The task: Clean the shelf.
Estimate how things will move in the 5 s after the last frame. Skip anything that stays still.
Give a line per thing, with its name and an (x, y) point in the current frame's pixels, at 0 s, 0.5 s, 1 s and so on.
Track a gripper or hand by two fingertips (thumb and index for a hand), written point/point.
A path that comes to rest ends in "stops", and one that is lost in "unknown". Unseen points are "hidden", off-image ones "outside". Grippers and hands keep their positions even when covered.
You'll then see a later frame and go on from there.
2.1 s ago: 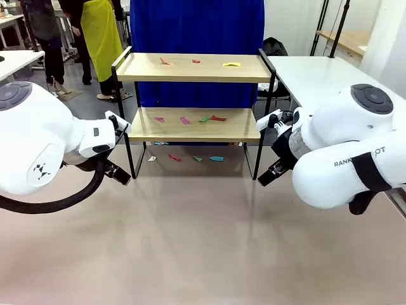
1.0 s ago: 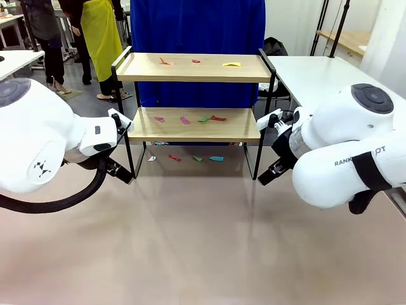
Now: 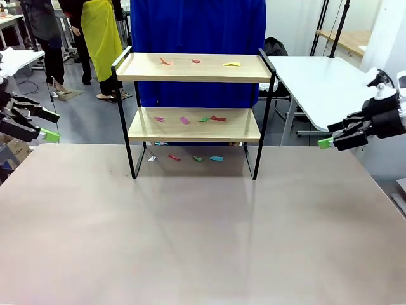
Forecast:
turquoise microfiber duster: (161, 141) (161, 141) (161, 141) (161, 141) (161, 141) (161, 141) (161, 141) (161, 141) (161, 141) (161, 141) (155, 116)
robot's left gripper: (59, 139)/(59, 120) (60, 141)/(61, 122) (60, 140)/(62, 123) (57, 127)/(65, 108) (48, 130)/(60, 111) (55, 131)/(67, 112) (57, 134)/(68, 113) (50, 127)/(63, 107) (44, 124)/(57, 103) stops
robot's right gripper: (329, 128)/(320, 142) (329, 129)/(321, 143) (334, 123)/(327, 135) (333, 118)/(332, 131) (334, 123)/(335, 137) (333, 126)/(333, 140) (332, 122)/(333, 135) (334, 113)/(334, 125) stops

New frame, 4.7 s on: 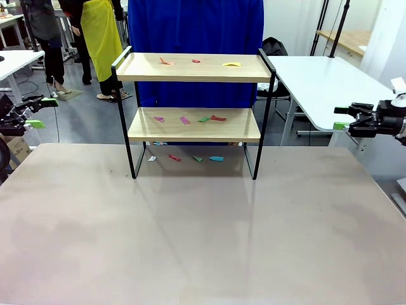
turquoise microfiber duster: (161, 141) (151, 99) (110, 72) (96, 83) (100, 86) (103, 88) (103, 84) (103, 79) (102, 79) stops
hand on the left: outside outside (107, 62)/(101, 71) (86, 75)/(79, 83) (90, 76)/(83, 85) (94, 78)/(86, 87) (95, 76)/(87, 84) (95, 73)/(86, 81) (92, 73)/(84, 81) (90, 73)/(83, 81) (88, 72)/(81, 81)
robot's left gripper: (44, 124)/(57, 103) (44, 124)/(57, 103) (44, 124)/(57, 103) (44, 124)/(57, 103) (44, 124)/(57, 103) (44, 124)/(57, 103) (44, 122)/(57, 101) (25, 69)/(34, 60) (45, 53)/(40, 51) (53, 54)/(45, 52) (55, 48)/(34, 47)

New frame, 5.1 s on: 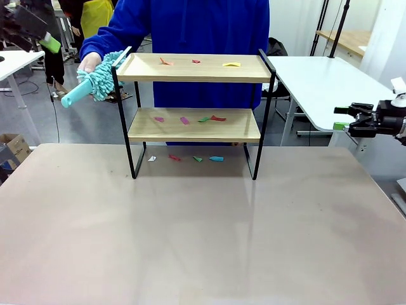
turquoise microfiber duster: (98, 78) (98, 78) (98, 79) (98, 79) (97, 79) (96, 81) (96, 82) (96, 85) (95, 88) (51, 98) (33, 125)
robot's left gripper: (59, 50)/(33, 48) (82, 72)/(51, 69) (88, 92)/(58, 88) (89, 97)/(70, 94) (86, 101)/(70, 98) (80, 101)/(75, 101) (80, 100)/(75, 100) (80, 100)/(76, 100) (76, 103)/(72, 102) (4, 102)/(1, 99) outside

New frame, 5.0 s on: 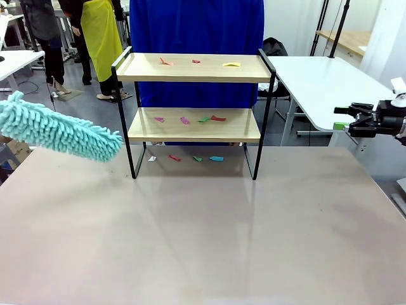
turquoise microfiber duster: (33, 125) (40, 137) (48, 150) (54, 160) (54, 160) (54, 160) (54, 160) (69, 141) (115, 89) (166, 45) (204, 35)
hand on the left: outside outside outside (188, 107)/(182, 114) (205, 46)/(213, 45) (208, 52)/(215, 54) (209, 55)/(215, 57) (209, 55)/(216, 57) (205, 48)/(213, 50) (202, 42)/(209, 43) outside
robot's left gripper: outside outside outside outside outside outside outside outside (30, 71)/(32, 67) (109, 31)/(107, 28) (127, 31)/(123, 28)

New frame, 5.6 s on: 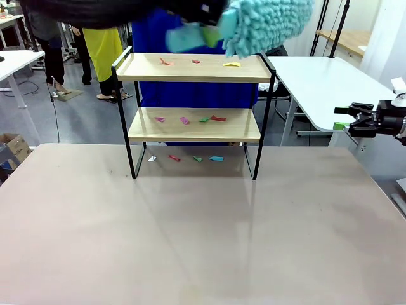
turquoise microfiber duster: (249, 22) (249, 27) (252, 42) (255, 59) (246, 63) (213, 60) (153, 55) (142, 45) (132, 36) (125, 26) (132, 17)
yellow paper scrap: (232, 64) (232, 64) (232, 64) hidden hidden hidden hidden hidden hidden (137, 194) (137, 194)
robot's left gripper: (210, 40)/(203, 38) (244, 46)/(237, 46) (260, 56)/(254, 57) (261, 79)/(255, 80) (262, 80)/(256, 82) (224, 78)/(218, 78) (151, 76)/(145, 74) (106, 56)/(100, 53) (116, 41)/(109, 37) (120, 44)/(114, 41) (91, 37)/(86, 34)

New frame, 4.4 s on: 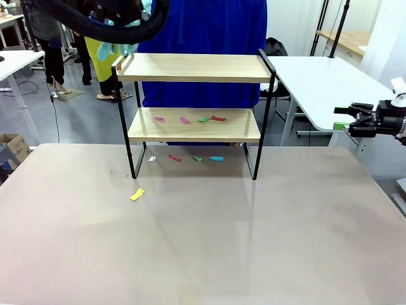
turquoise microfiber duster: (123, 28) (130, 18) (129, 103) (126, 156) (126, 172) (125, 188) (124, 194) (124, 194) (124, 194) (124, 194) (173, 179)
robot's left gripper: (115, 47)/(108, 44) (99, 26)/(93, 24) (73, 103)/(72, 99) (52, 159)/(55, 155) (55, 166)/(58, 162) (56, 166)/(59, 161) (55, 166)/(59, 161) (55, 166)/(59, 161) (55, 166)/(59, 161) (55, 166)/(59, 161) (116, 171)/(116, 167)

